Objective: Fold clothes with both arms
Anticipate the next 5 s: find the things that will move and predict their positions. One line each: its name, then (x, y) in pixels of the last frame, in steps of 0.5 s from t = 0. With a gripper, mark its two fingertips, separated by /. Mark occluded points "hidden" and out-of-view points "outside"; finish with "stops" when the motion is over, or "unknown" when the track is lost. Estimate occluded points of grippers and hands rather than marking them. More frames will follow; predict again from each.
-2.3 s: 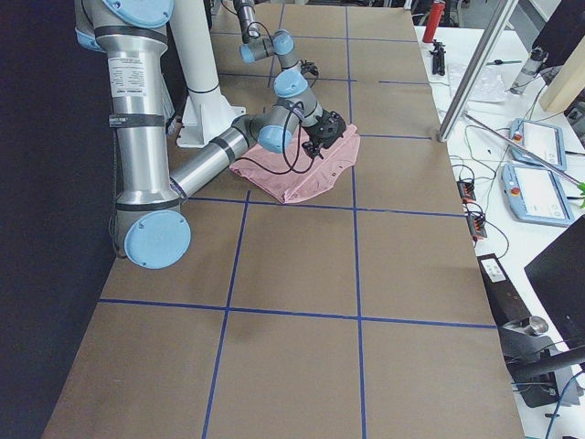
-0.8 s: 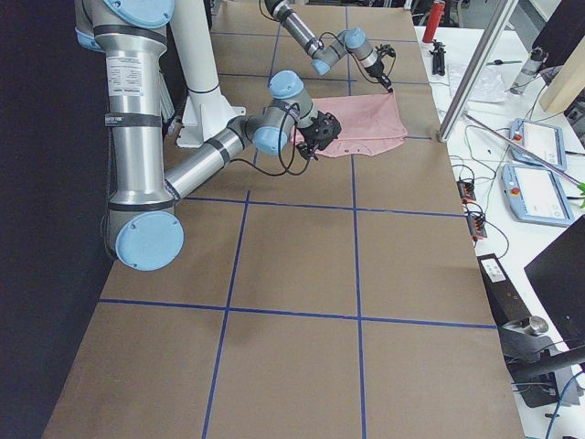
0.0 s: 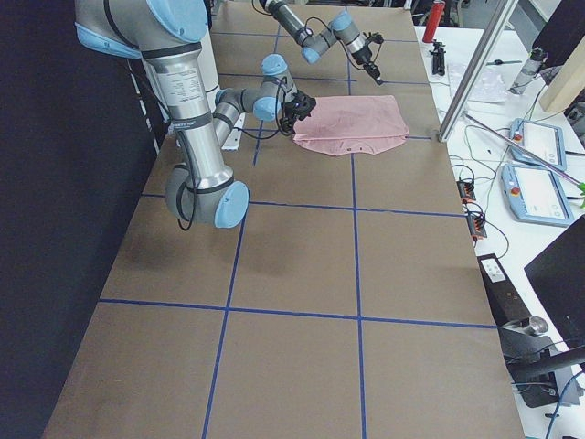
robot's left gripper: (379, 85)/(381, 86) (374, 88)/(376, 88) (372, 89)/(374, 90) (372, 90)/(374, 90) (372, 89)/(374, 90) (372, 89)/(374, 90) (372, 89)/(374, 90) (372, 90)/(374, 90) (370, 91)/(372, 92) stops
robot's right gripper: (309, 118)/(295, 134) (305, 121)/(292, 134) (306, 126)/(295, 137) (306, 131)/(296, 141) (305, 134)/(297, 144) (304, 136)/(297, 144) (301, 139)/(301, 139) (301, 138)/(301, 138) (304, 137)/(299, 141) stops

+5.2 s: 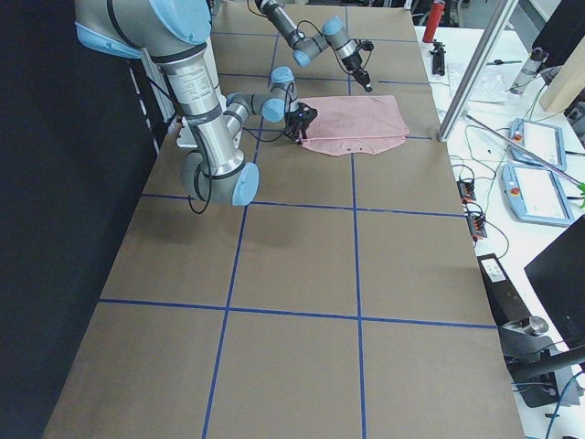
pink shirt: (351, 124) (351, 124) (348, 125) (340, 128) (334, 130) stops
robot's left gripper: (368, 93)/(370, 93) (368, 92)/(370, 93) (362, 94)/(364, 94) (322, 90)/(325, 90) (284, 102)/(288, 103) (277, 104)/(281, 106) (276, 103)/(279, 106) (274, 104)/(276, 105) stops
robot's right gripper: (305, 139)/(300, 144) (302, 140)/(302, 140) (300, 139)/(300, 139) (287, 137)/(287, 137) (281, 137)/(281, 138) stops

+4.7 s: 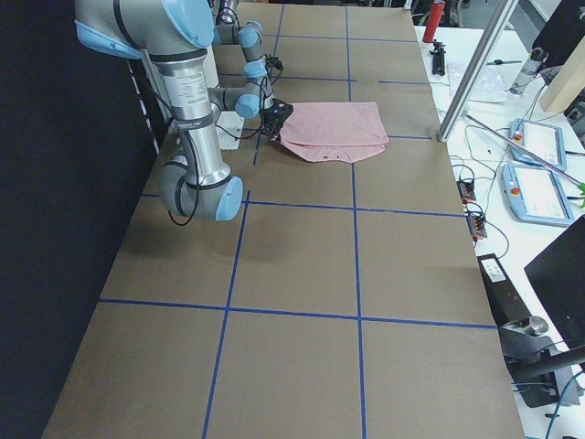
robot's left gripper: (270, 105)/(272, 107) (270, 105)/(272, 107) (271, 106)/(271, 106) (270, 96)/(271, 97) (267, 72)/(268, 72) (286, 63)/(286, 63) (314, 69)/(314, 69) (333, 79)/(333, 79) (360, 94)/(361, 95) (366, 85)/(368, 88) (356, 73)/(358, 76)
robot's right gripper: (279, 140)/(279, 140) (279, 140)/(279, 140) (279, 140)/(279, 140) (279, 136)/(278, 136) (270, 120)/(270, 120) (289, 111)/(289, 111) (319, 115)/(319, 116) (340, 126)/(339, 126) (366, 147)/(366, 148) (392, 131)/(385, 142) (395, 145)/(387, 163)

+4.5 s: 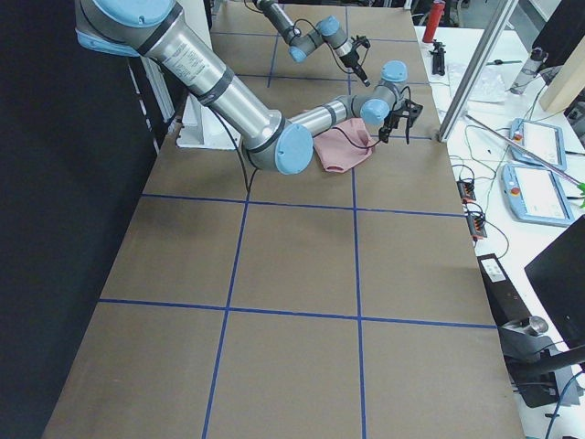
robot's left gripper: (365, 85)/(368, 88) (356, 72)/(357, 75) (357, 35)/(355, 40) (350, 12)/(345, 19) outside/(340, 1) outside/(330, 0) outside/(320, 2) outside outside stops
robot's right gripper: (393, 131)/(385, 143) (395, 147)/(387, 165) (389, 192)/(388, 216) (367, 239)/(372, 268) (335, 252)/(341, 283) (328, 251)/(332, 282) (325, 253)/(329, 284) (324, 258)/(329, 289) (314, 266)/(318, 297) (307, 270)/(309, 301) (305, 270)/(308, 302)

